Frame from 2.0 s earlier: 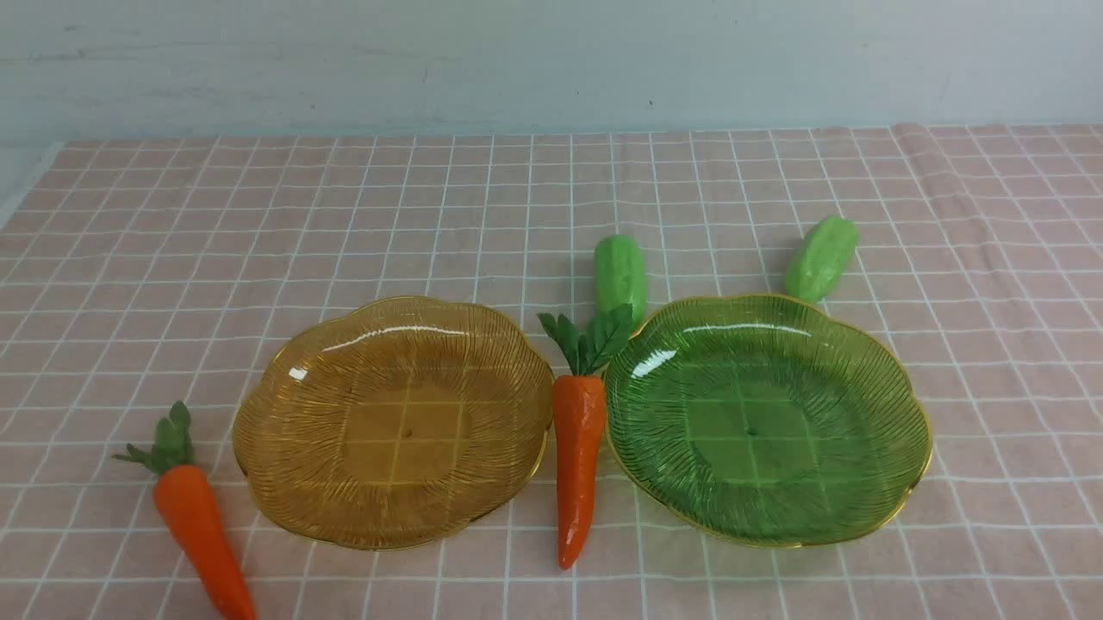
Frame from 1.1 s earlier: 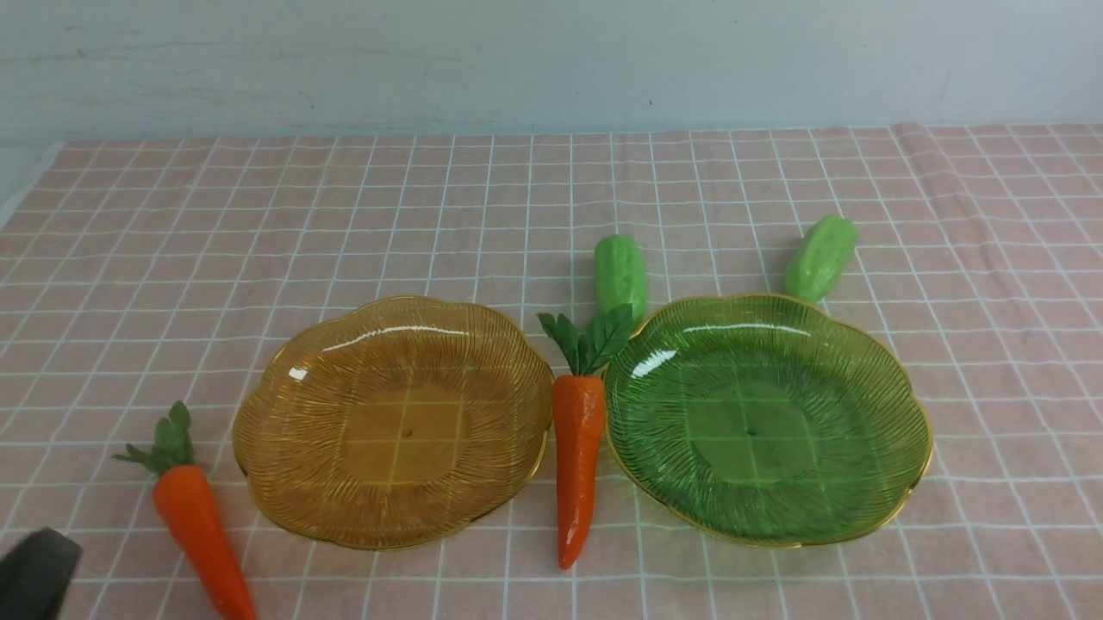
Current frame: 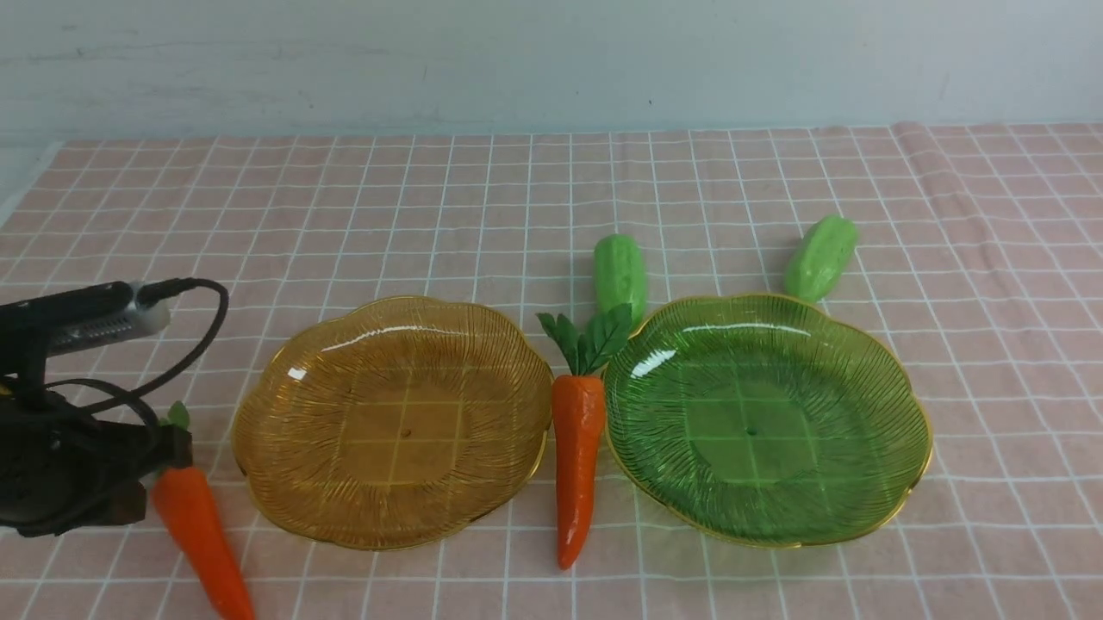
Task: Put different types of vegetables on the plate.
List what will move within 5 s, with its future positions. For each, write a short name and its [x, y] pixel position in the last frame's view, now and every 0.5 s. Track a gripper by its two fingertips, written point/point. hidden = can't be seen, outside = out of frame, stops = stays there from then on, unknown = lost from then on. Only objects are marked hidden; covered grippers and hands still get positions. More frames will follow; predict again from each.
orange carrot: [195, 518] [195, 518] [186, 529] [215, 434] [375, 419] stops
orange carrot: [579, 429] [579, 429] [579, 429] [579, 429] [579, 429] [579, 429] [583, 429] [594, 430] [516, 316] [454, 303] [443, 348]
left gripper: [100, 468]/[186, 462] [131, 496]/[207, 493] [159, 527]/[215, 527] [188, 422]/[244, 421] [376, 396]/[436, 394] [509, 474]/[599, 474] [541, 503]/[630, 512] [553, 503]/[619, 510] [479, 406]/[536, 411] [424, 384]/[477, 384] [363, 368]/[438, 366]
right gripper: outside outside outside outside outside outside outside outside outside [953, 189]/[1017, 193] [785, 217]/[855, 214]

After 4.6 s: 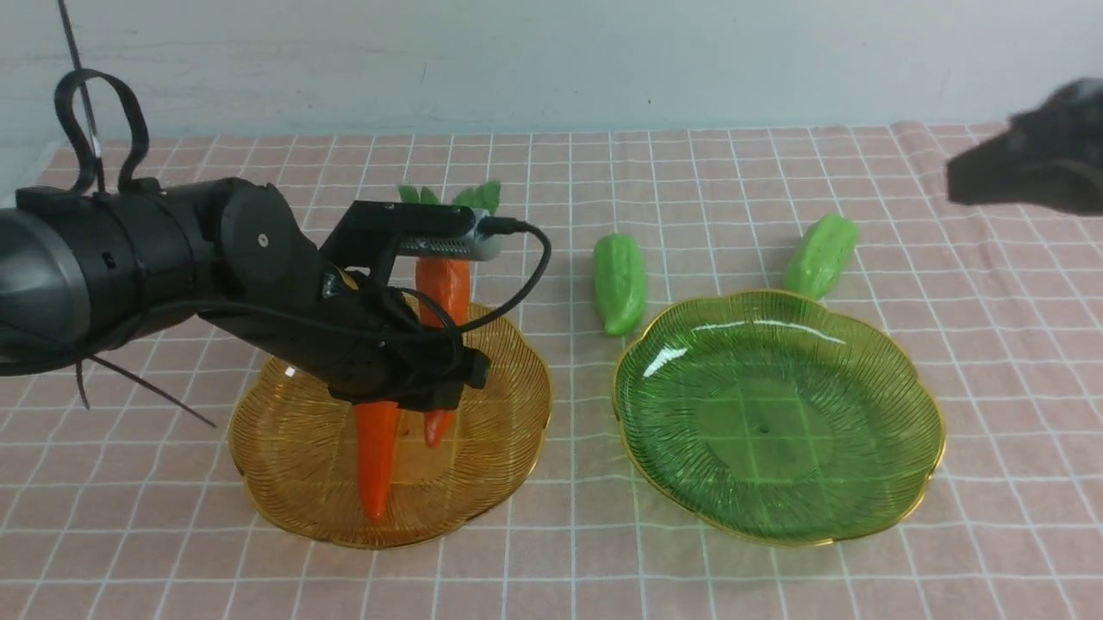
orange carrot: [443, 307] [443, 358] [443, 389] stops
green gourd: [619, 284] [619, 284] [616, 266] [635, 249] [759, 342] [740, 407] [688, 416] [712, 415] stops
green gourd: [820, 258] [820, 258] [816, 257] [807, 253] hidden hidden [807, 253] [818, 229] [869, 165] [879, 314] [828, 413]
left gripper: [415, 384]/[467, 384] [350, 364]/[430, 361] [294, 364]/[392, 360] [251, 395]/[348, 390] [197, 425]/[296, 422] [185, 433]/[285, 431] [181, 444]/[281, 442] [174, 449]/[274, 447] [165, 454]/[265, 451] [161, 459]/[261, 456] [159, 463]/[259, 460]
right gripper: [953, 189]/[1017, 193] [743, 224]/[814, 219] [606, 237]/[677, 228] [608, 241]/[669, 235] [725, 337]/[792, 325] [738, 324]/[820, 315] [790, 199]/[876, 199] [785, 224]/[859, 232] [833, 154]/[903, 153] [846, 295]/[927, 290] [822, 331]/[913, 327]

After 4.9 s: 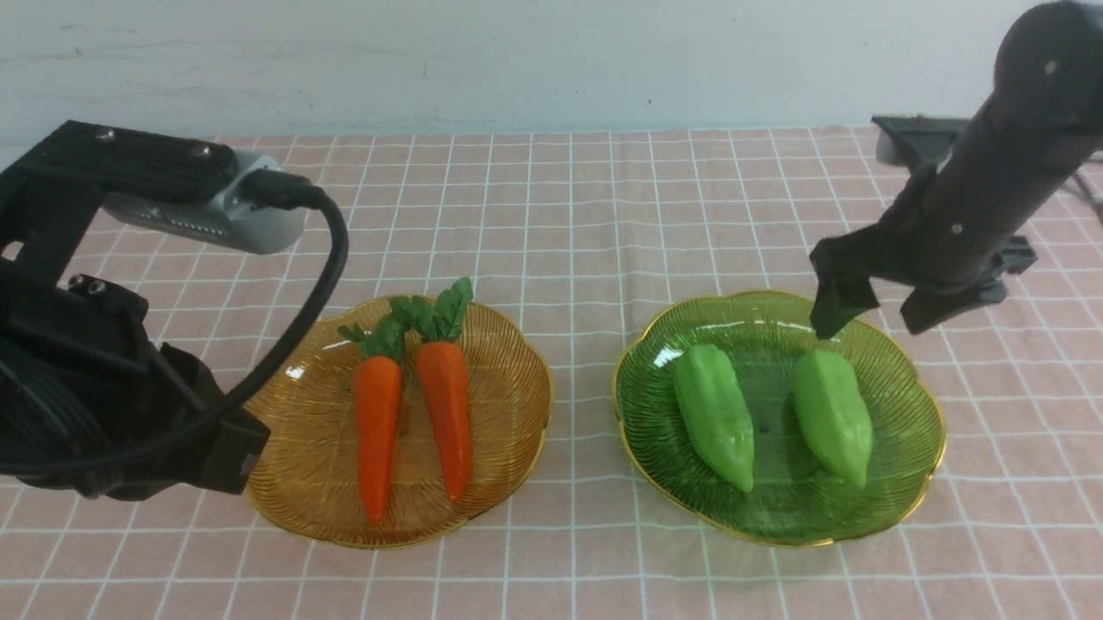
green gourd: [832, 415] [811, 406] [789, 397] [772, 389] stops

